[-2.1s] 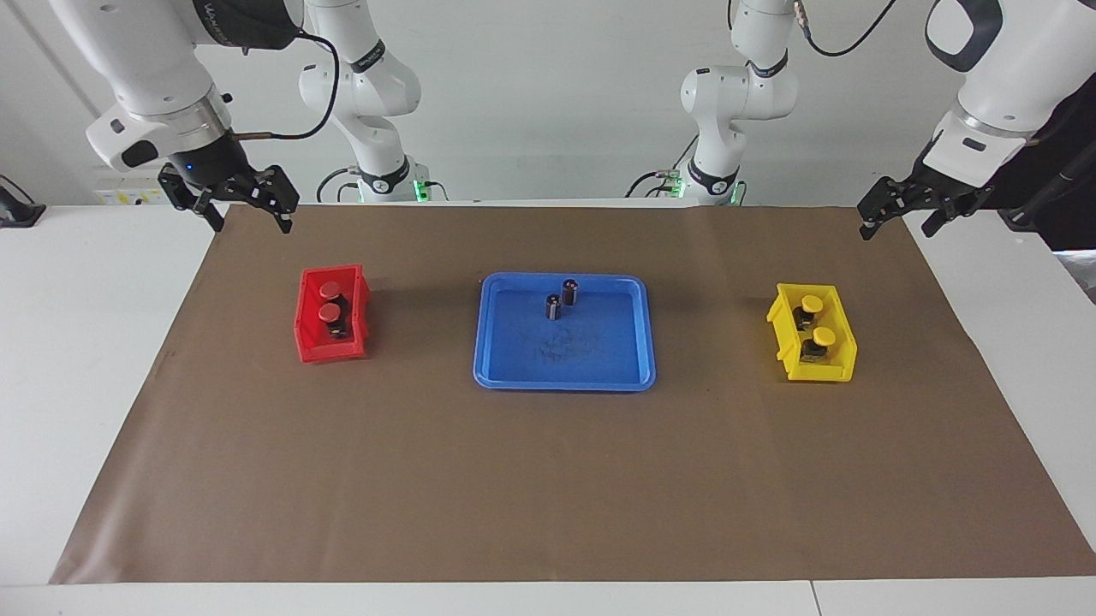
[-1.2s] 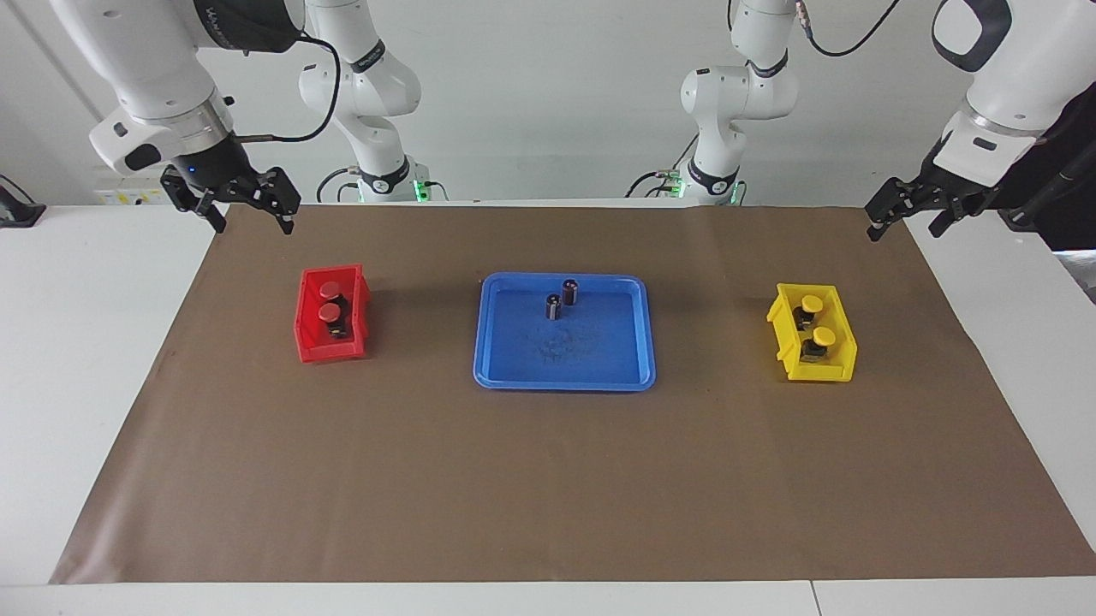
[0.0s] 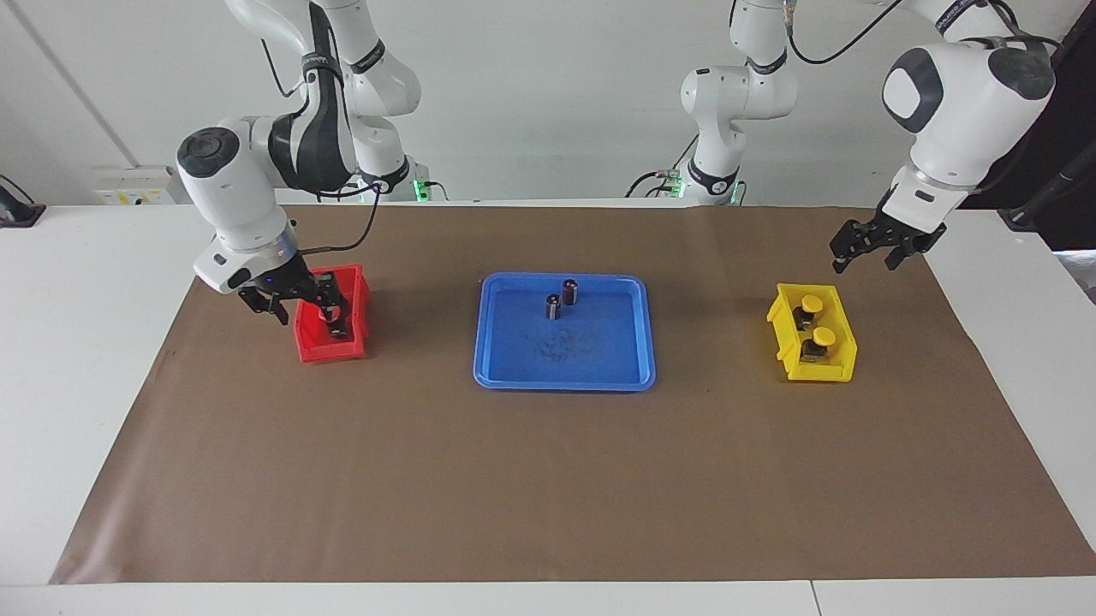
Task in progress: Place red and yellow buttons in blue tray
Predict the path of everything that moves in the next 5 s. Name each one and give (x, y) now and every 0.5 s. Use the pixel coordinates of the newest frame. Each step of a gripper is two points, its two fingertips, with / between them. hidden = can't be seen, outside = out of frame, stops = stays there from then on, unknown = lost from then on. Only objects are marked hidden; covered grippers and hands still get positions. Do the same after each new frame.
red push button: (336, 320) (336, 320) (336, 320) (336, 320) (336, 320) (327, 316) (325, 306) (511, 315) (559, 332) (548, 339) (547, 340)
yellow push button: (807, 313) (807, 313) (807, 313) (807, 313) (807, 313) (807, 313) (810, 313) (835, 281) (766, 303) (721, 315) (671, 319)
robot's left gripper: (843, 267)/(893, 263) (831, 286)/(872, 283) (818, 306)/(855, 303) (807, 313)/(843, 310) (799, 312)/(833, 308) (800, 311)/(826, 308) (806, 311)/(825, 309) (835, 274)/(856, 271) (766, 296)/(787, 292) (719, 310)/(738, 306) (663, 316)/(683, 312)
robot's right gripper: (284, 319)/(325, 316) (306, 326)/(339, 323) (311, 326)/(344, 321) (313, 323)/(345, 318) (317, 320)/(343, 316) (316, 317)/(338, 314) (308, 300)/(333, 297) (499, 313)/(523, 312) (549, 333)/(571, 332) (536, 339)/(557, 339) (524, 339)/(562, 339)

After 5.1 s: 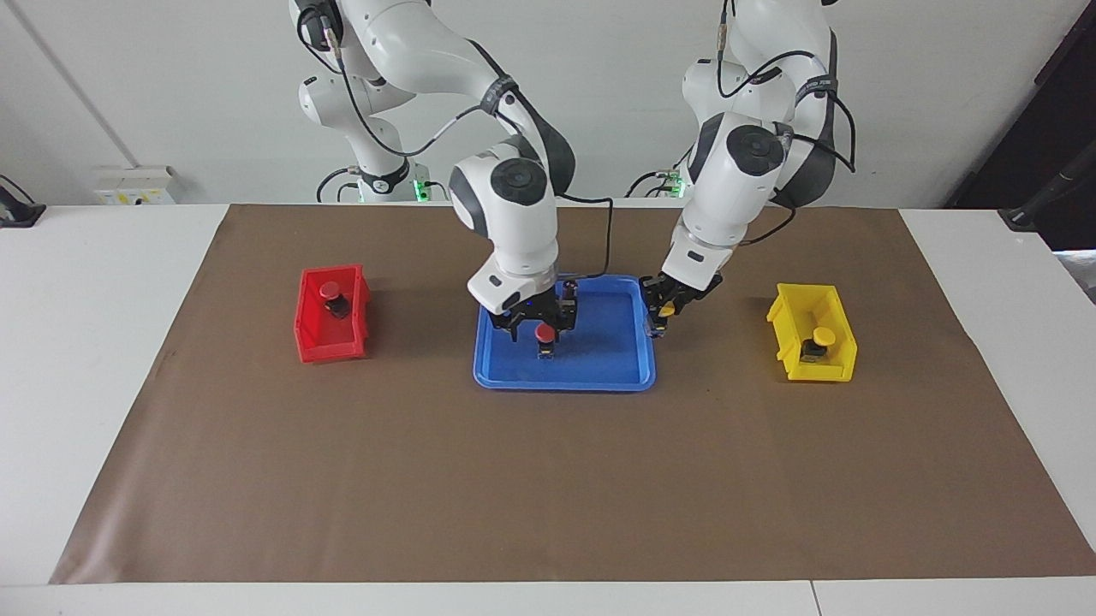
red push button: (336, 299) (336, 299) (336, 299) (336, 299) (336, 299) (336, 299) (336, 299) (329, 296) (398, 293) (470, 315) (490, 333)
yellow push button: (661, 320) (609, 325) (589, 337) stops
robot's left gripper: (653, 316)/(673, 312) (602, 323)/(622, 319) (580, 337)/(599, 332) (576, 341)/(595, 336) (568, 341)/(604, 332) (610, 304)/(656, 292) (750, 278)/(799, 271) (836, 261)/(885, 259) (840, 264)/(892, 264) (820, 298)/(868, 297) (816, 323)/(855, 321)
robot's right gripper: (514, 339)/(554, 340) (353, 306)/(396, 305) (288, 290)/(327, 283) (299, 297)/(335, 290) (312, 299)/(346, 291) (317, 297)/(347, 290) (320, 296)/(347, 290) (320, 294)/(339, 290) (377, 281)/(400, 278) (468, 313)/(490, 312) (478, 327)/(499, 326)

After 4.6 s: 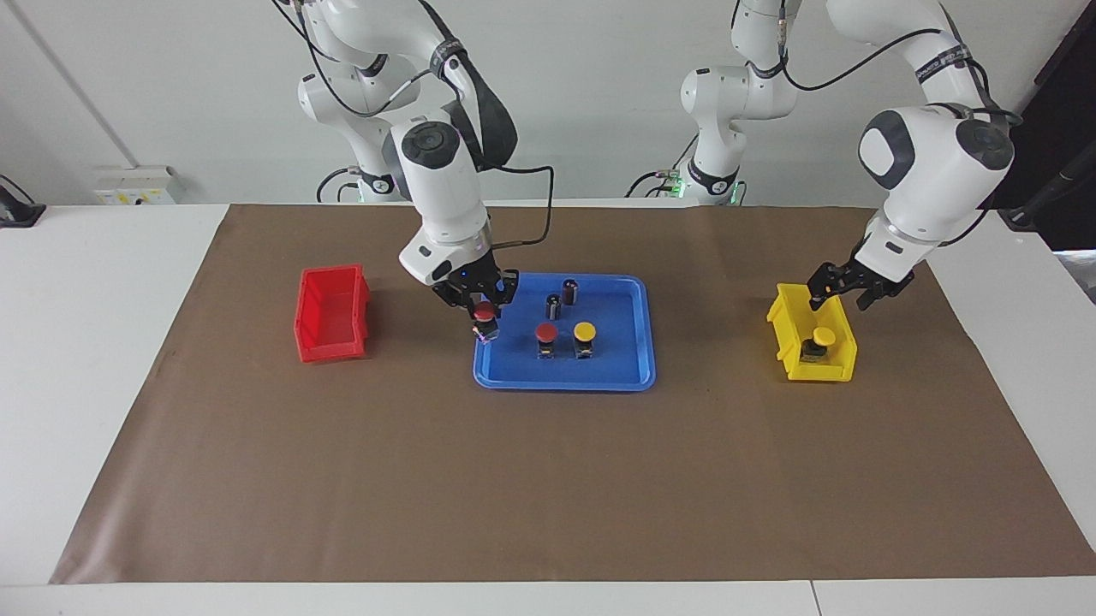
red push button: (485, 322) (492, 335) (505, 339) stops
yellow push button: (817, 344) (817, 344) (817, 344) (817, 344) (818, 342) (832, 319) (773, 307) (688, 303) (638, 318) (629, 328) (620, 340)
robot's left gripper: (816, 306)/(862, 306) (815, 327)/(854, 326) (814, 336)/(849, 335) (810, 341)/(845, 339) (816, 343)/(836, 342) (828, 324)/(848, 324) (817, 285)/(839, 283) (676, 302)/(696, 297) (630, 319)/(649, 314) (619, 328)/(638, 324) (613, 341)/(632, 337)
robot's right gripper: (474, 316)/(496, 315) (483, 331)/(504, 329) (496, 332)/(517, 330) (493, 332)/(520, 330) (455, 325)/(506, 324) (315, 293)/(372, 298) (204, 236)/(268, 240) (201, 226)/(266, 230) (181, 229)/(244, 235) stops

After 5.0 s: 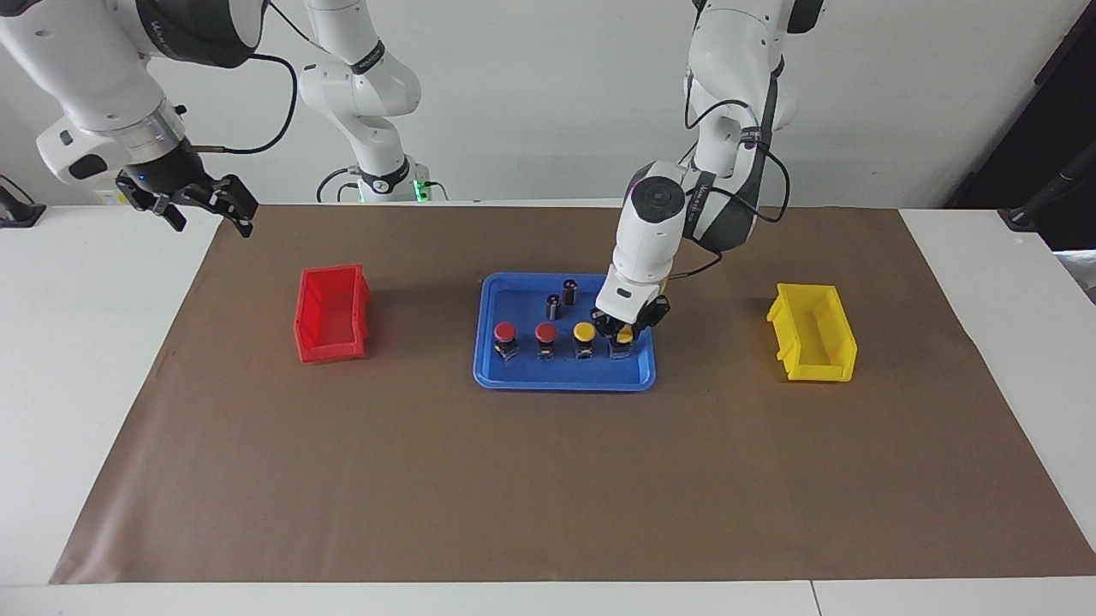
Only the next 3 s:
robot's left gripper: (613, 342)/(632, 338) (605, 341)/(639, 334) (631, 312)/(679, 300) (747, 292)/(798, 281) (805, 258)/(858, 251) (843, 242)/(897, 239) (848, 242)/(903, 242)

